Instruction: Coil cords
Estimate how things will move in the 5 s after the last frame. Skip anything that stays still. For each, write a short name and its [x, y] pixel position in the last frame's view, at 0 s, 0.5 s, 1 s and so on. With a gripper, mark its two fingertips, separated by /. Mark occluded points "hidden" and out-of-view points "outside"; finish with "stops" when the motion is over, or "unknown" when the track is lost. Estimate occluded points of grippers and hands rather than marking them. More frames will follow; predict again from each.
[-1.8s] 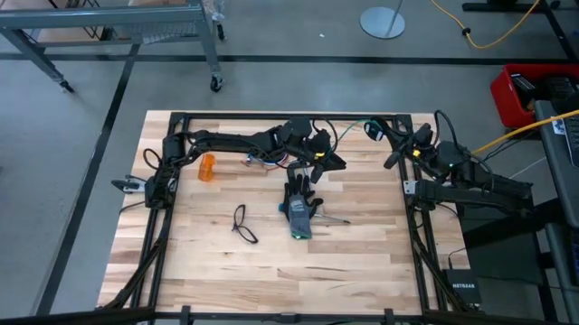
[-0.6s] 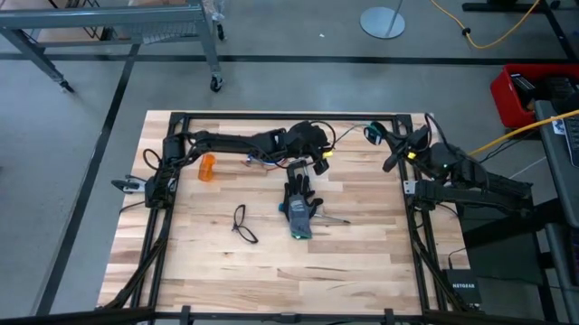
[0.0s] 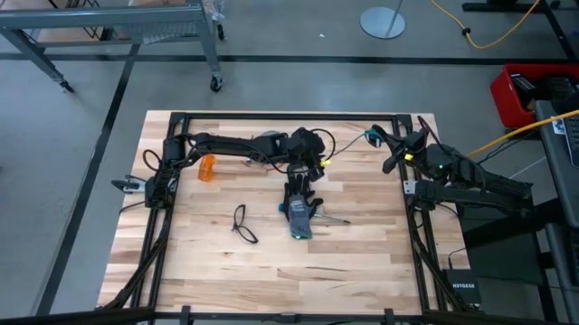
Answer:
coiled black cable: [375, 137] [373, 140] [372, 142] [371, 144] [370, 146] [368, 148] [367, 148] [366, 146] [365, 144] [350, 138] [334, 135]
green wire tie: [358, 138] [358, 141] [357, 144] [356, 146] [356, 148] [356, 149] [356, 149] [356, 146] [355, 143] [345, 139] [334, 137]
robot's left gripper: [323, 152]/[324, 155] [326, 166]/[327, 169] [334, 168]/[335, 172] [341, 172]/[342, 176] [345, 156]/[347, 160] [345, 155]/[346, 159] [346, 157]/[346, 157] [343, 147]/[343, 147] [334, 152]/[334, 152] [343, 160]/[343, 160] [344, 164]/[344, 164]
robot's right gripper: [383, 135]/[383, 135] [383, 138]/[383, 138] [380, 142]/[380, 142] [380, 142]/[380, 142] [379, 144]/[379, 144] [378, 144]/[378, 144] [376, 147]/[376, 147] [372, 154]/[372, 154] [374, 144]/[374, 144] [364, 130]/[364, 130] [344, 130]/[344, 130]

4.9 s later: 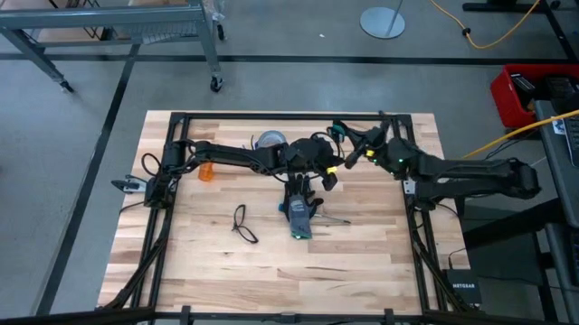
coiled black cable: [336, 133] [329, 145] [333, 159] [342, 167] [347, 167] [350, 165] [351, 163] [356, 162] [365, 159] stops
green wire tie: [335, 135] [333, 145] [335, 158] [340, 164] [343, 164] [344, 162] [344, 159] [347, 157] [354, 153] stops
robot's left gripper: [344, 164]/[345, 164] [344, 166]/[344, 166] [342, 164]/[342, 164] [338, 162]/[338, 162] [340, 164]/[340, 164] [342, 164]/[342, 164] [340, 163]/[342, 170] [340, 162]/[341, 168] [339, 162]/[341, 169] [329, 169]/[331, 174] [320, 165]/[322, 171]
robot's right gripper: [347, 128]/[347, 128] [341, 143]/[341, 143] [340, 158]/[340, 158] [348, 166]/[348, 166] [355, 162]/[355, 162] [357, 157]/[357, 157] [357, 157]/[357, 157] [363, 155]/[363, 155] [373, 153]/[373, 153] stops

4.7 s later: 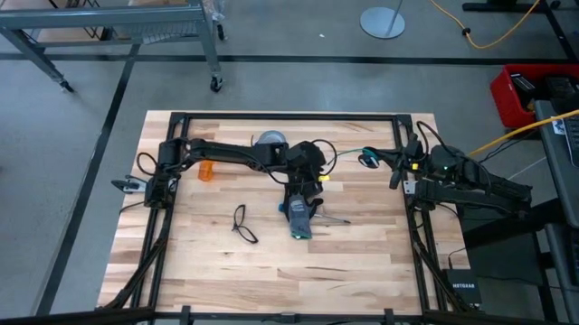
coiled black cable: [368, 159] [368, 159] [368, 159] [368, 158] [367, 157] [367, 157] [361, 154] [352, 149] [342, 144] [330, 149] [326, 154]
green wire tie: [356, 152] [353, 153] [353, 153] [354, 151] [355, 151] [355, 151] [352, 150] [347, 149] [341, 147] [333, 152] [331, 157]
robot's left gripper: [324, 170]/[326, 176] [324, 159]/[325, 166] [333, 153]/[334, 159] [333, 152]/[335, 159] [332, 153]/[334, 160] [332, 154]/[333, 157] [332, 156]/[332, 156] [333, 159]/[333, 159] [338, 164]/[338, 164] stops
robot's right gripper: [376, 152]/[376, 152] [375, 153]/[375, 153] [375, 153]/[375, 153] [375, 151]/[375, 151] [375, 151]/[375, 151] [375, 151]/[375, 151] [375, 151]/[375, 151] [373, 144]/[373, 143] [351, 138]/[351, 138] [334, 140]/[334, 140] [331, 151]/[331, 151]

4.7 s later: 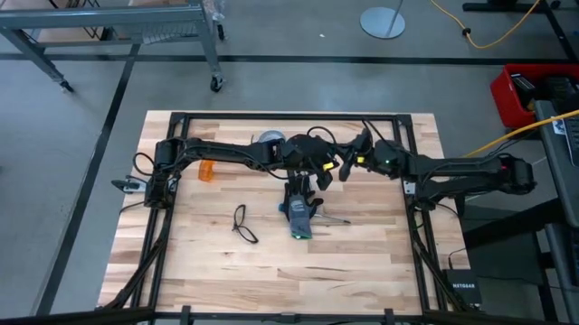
coiled black cable: [325, 151] [327, 156] [329, 161] [331, 165] [332, 167] [333, 173] [334, 183] [337, 189] [340, 194] stops
green wire tie: [330, 154] [332, 158] [333, 162] [334, 165] [335, 167] [335, 172] [335, 179] [336, 185] [339, 189] stops
robot's left gripper: [339, 166]/[339, 166] [339, 167]/[339, 167] [340, 168]/[340, 168] [343, 165]/[343, 165] [345, 162]/[345, 162] [344, 167]/[344, 167] [343, 176]/[343, 176] [342, 183]/[342, 183] [346, 170]/[346, 170] [343, 167]/[343, 167] [339, 171]/[339, 171]
robot's right gripper: [331, 144]/[331, 144] [331, 155]/[331, 155] [338, 158]/[338, 158] [338, 161]/[338, 161] [337, 163]/[337, 163] [337, 169]/[337, 169] [337, 177]/[337, 177] [338, 182]/[338, 182] [342, 190]/[342, 190] stops

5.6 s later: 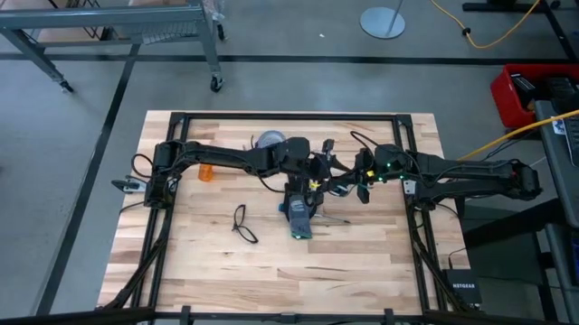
coiled black cable: [338, 188] [332, 185] [326, 182] [324, 181] [324, 181] [324, 181] [323, 179] [322, 177] [321, 174] [320, 171] [323, 167]
green wire tie: [340, 187] [338, 186] [337, 186] [336, 184] [335, 184] [334, 183] [334, 182] [334, 180] [335, 178] [335, 175] [336, 171]
robot's left gripper: [353, 174]/[351, 184] [354, 179]/[353, 187] [354, 179]/[353, 187] [354, 180]/[352, 188] [353, 182]/[352, 186] [353, 180]/[353, 181] [353, 171]/[353, 171] [341, 171]/[340, 176] [338, 180]/[337, 191] [338, 179]/[337, 189] [337, 178]/[337, 178]
robot's right gripper: [340, 179]/[340, 179] [336, 174]/[336, 174] [327, 176]/[327, 176] [323, 174]/[323, 174] [323, 174]/[323, 174] [323, 173]/[323, 173] [324, 178]/[324, 178] [324, 171]/[324, 171] [323, 167]/[323, 167] stops

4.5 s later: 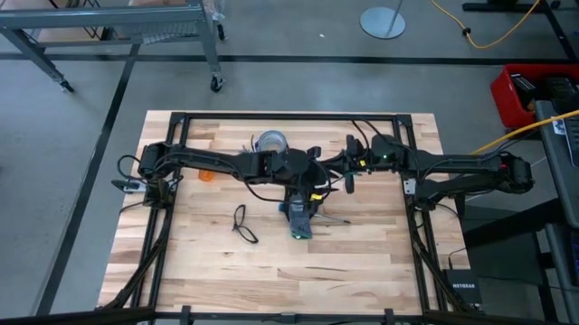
coiled black cable: [320, 171] [323, 167] [324, 163] [323, 157] [323, 151] [322, 148] [319, 150] [316, 152] [326, 141] [335, 131] [344, 124]
green wire tie: [335, 175] [336, 171] [336, 166] [334, 162] [332, 159] [330, 156] [328, 157] [326, 157] [324, 144] [323, 130] [325, 123]
robot's left gripper: [338, 179]/[337, 189] [337, 178]/[337, 178] [330, 166]/[330, 167] [326, 171]/[326, 171] [330, 170]/[330, 170] [335, 168]/[335, 168] [337, 164]/[337, 164] [338, 161]/[338, 162] [336, 162]/[337, 174] [315, 147]/[320, 157] [301, 136]/[307, 144]
robot's right gripper: [322, 164]/[322, 164] [321, 164]/[321, 164] [331, 157]/[331, 157] [341, 147]/[341, 147] [339, 139]/[339, 139] [326, 139]/[326, 139] [324, 143]/[324, 143] [323, 145]/[323, 145] [327, 142]/[327, 142] [341, 126]/[341, 126] [359, 115]/[359, 115]

